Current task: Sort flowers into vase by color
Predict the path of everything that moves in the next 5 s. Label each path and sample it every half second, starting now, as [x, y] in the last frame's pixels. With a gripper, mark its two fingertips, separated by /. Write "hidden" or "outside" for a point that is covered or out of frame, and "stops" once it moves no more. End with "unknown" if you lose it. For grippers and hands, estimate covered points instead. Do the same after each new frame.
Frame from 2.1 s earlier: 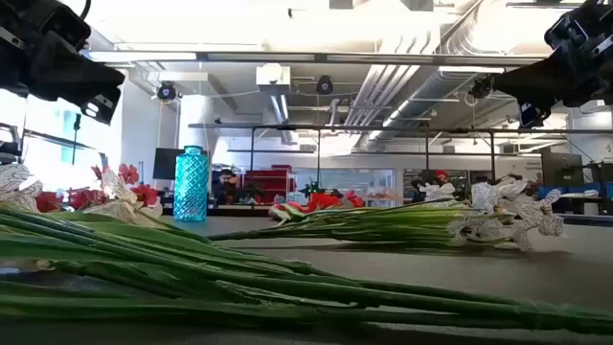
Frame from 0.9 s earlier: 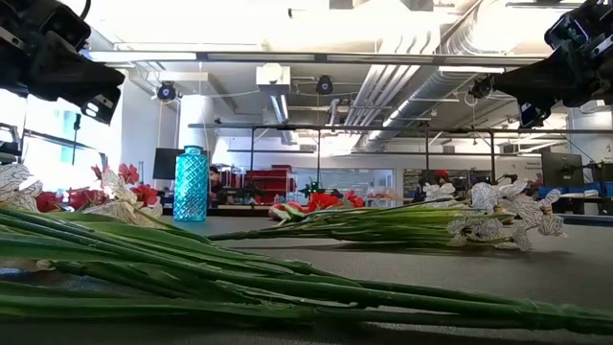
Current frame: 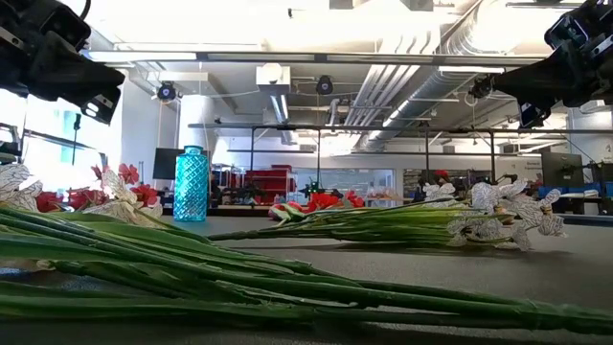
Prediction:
left gripper: [124, 80]/[124, 76] [124, 80]/[124, 76] [125, 95]/[124, 90] [152, 98]/[152, 93] [158, 77]/[158, 73] [159, 70]/[159, 65] [159, 69]/[159, 65] [157, 71]/[158, 67] [149, 91]/[151, 87] [140, 110]/[144, 106] [115, 144]/[131, 141]
right gripper: [492, 80]/[492, 85] [492, 80]/[492, 85] [490, 72]/[490, 78] [483, 84]/[483, 88] [473, 115]/[474, 118] [452, 99]/[453, 102] [430, 89]/[431, 93] [396, 102]/[400, 106] [400, 116]/[412, 126] [405, 129]/[423, 146] [410, 138]/[432, 157]

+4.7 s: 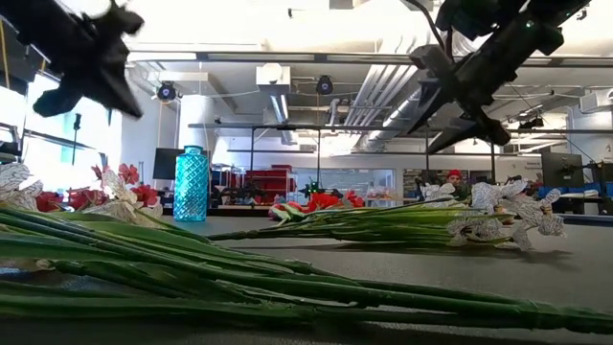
red flower bunch: [88, 198] [93, 199] [99, 200] [103, 199] [143, 173] [185, 78] [201, 38] [211, 40] [215, 64] [214, 86] [210, 90]
left gripper: [137, 118]/[142, 114] [100, 162]/[123, 159] [63, 206]/[105, 204] [71, 215]/[89, 214] [126, 183]/[134, 181] [186, 86]/[190, 82] [206, 34]/[208, 30] [216, 38]/[218, 34] [220, 63]/[222, 59] [218, 91]/[220, 86] [214, 103]/[216, 98]
right gripper: [407, 134]/[428, 153] [413, 140]/[434, 159] [418, 145]/[439, 166] [420, 147]/[441, 167] [420, 147]/[441, 167] [410, 139]/[432, 161] [403, 132]/[424, 155] [402, 128]/[424, 151] [403, 126]/[425, 150] stops

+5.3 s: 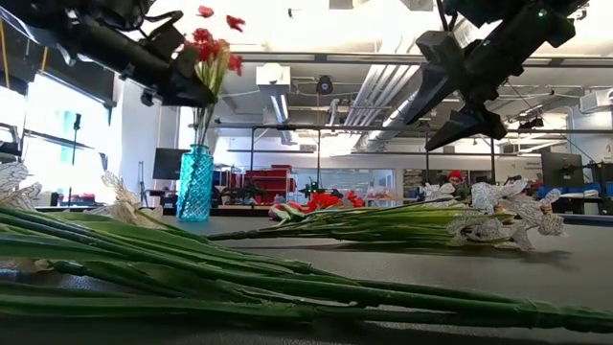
red flower bunch: [207, 86] [213, 100] [219, 109] [223, 103] stops
red flower bunch: [330, 205] [330, 205] [330, 205] [330, 205] [330, 205] [325, 199] [320, 192] [329, 109] [322, 26] [287, 3] [278, 3]
left gripper: [212, 105]/[215, 100] [191, 112]/[201, 104] [177, 124]/[191, 114] [179, 141]/[193, 131] [174, 138]/[186, 125] [178, 134]/[188, 118] [182, 130]/[190, 112] [195, 110]/[199, 83] [217, 74]/[214, 39] [246, 40]/[239, 0] [273, 8]/[264, 0]
right gripper: [406, 123]/[426, 149] [402, 119]/[423, 146] [399, 117]/[420, 144] [375, 134]/[395, 159] [314, 178]/[334, 197] [318, 184]/[331, 194] [321, 190]/[328, 190] [327, 111]/[332, 111] [310, 19]/[314, 20] [278, 0]/[281, 0] [270, 0]/[273, 0]

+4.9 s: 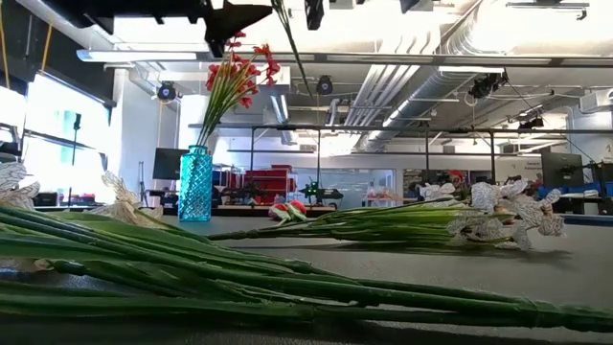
red flower bunch: [278, 3] [278, 3] [252, 12] [192, 14] [189, 28] [202, 52] [204, 68] [203, 104] stops
left gripper: [272, 10]/[262, 0] [277, 2]/[272, 0] [255, 20]/[254, 15] [196, 31]/[197, 26] [193, 47]/[193, 42] [203, 66]/[205, 61] [203, 83]/[206, 78] [179, 110]/[195, 102] [176, 104]/[190, 90] [176, 111]/[188, 96] [177, 117]/[189, 101]
right gripper: [270, 0]/[273, 0] [271, 0]/[274, 0] [288, 3]/[293, 24] [323, 51]/[332, 66] [331, 65]/[341, 79] [334, 70]/[345, 83] [343, 80]/[359, 94] [362, 96]/[381, 108] [411, 158]/[442, 163] [443, 196]/[481, 197] [439, 201]/[469, 202]

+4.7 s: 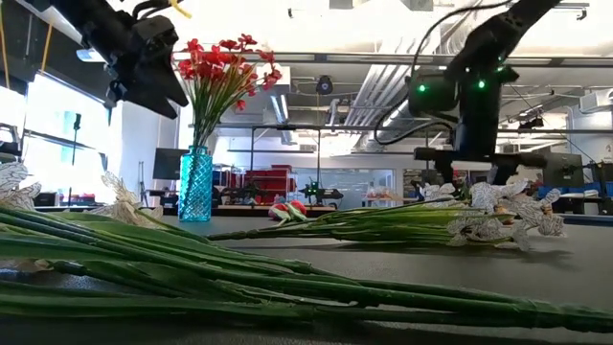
pink tulip: hidden hidden [408, 196] [345, 126] [318, 69] [319, 61] [320, 60] [314, 60] [277, 63] [219, 60] [200, 50]
left gripper: [176, 118]/[188, 103] [178, 116]/[189, 99] [180, 115]/[191, 94] [202, 86]/[210, 59] [248, 36]/[246, 14] [289, 16]/[281, 0] [310, 13]/[305, 1] [311, 16]/[311, 11] [281, 28]/[281, 23] [225, 28]/[226, 24] [205, 22]/[206, 18]
right gripper: [450, 205]/[490, 205] [431, 199]/[455, 200] [411, 192]/[420, 194] [337, 106]/[340, 110] [307, 35]/[308, 40] [305, 18]/[306, 23] [304, 17]/[306, 23] [307, 33]/[310, 43] [318, 73]/[324, 90] [328, 103]/[340, 124] [328, 103]/[341, 125]

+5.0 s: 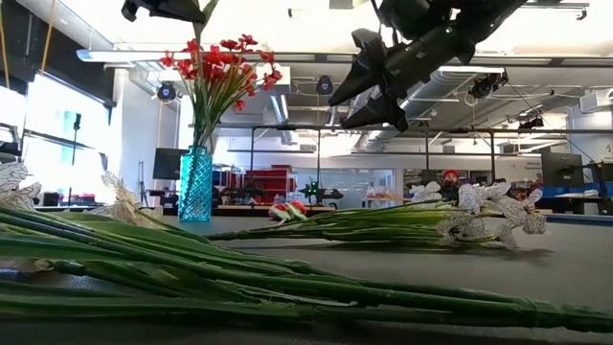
pink tulip: [199, 50] [194, 47] [191, 51] [196, 79] [203, 96] [202, 103] stops
left gripper: [204, 22]/[205, 17] [199, 18]/[200, 13] [196, 24]/[198, 19] [200, 60]/[203, 56] [208, 79]/[212, 76] [202, 81]/[214, 79] [191, 81]/[207, 77] [178, 74]/[195, 64] [158, 69]/[171, 53] [151, 79]/[156, 54] [151, 81]/[152, 50]
right gripper: [329, 103]/[341, 126] [330, 106]/[343, 128] [330, 108]/[345, 130] [330, 108]/[345, 130] [330, 108]/[345, 130] [332, 110]/[347, 132] [340, 121]/[359, 143] [370, 127]/[393, 154] [419, 127]/[456, 154] [548, 146]/[569, 166] [610, 202]/[611, 211]

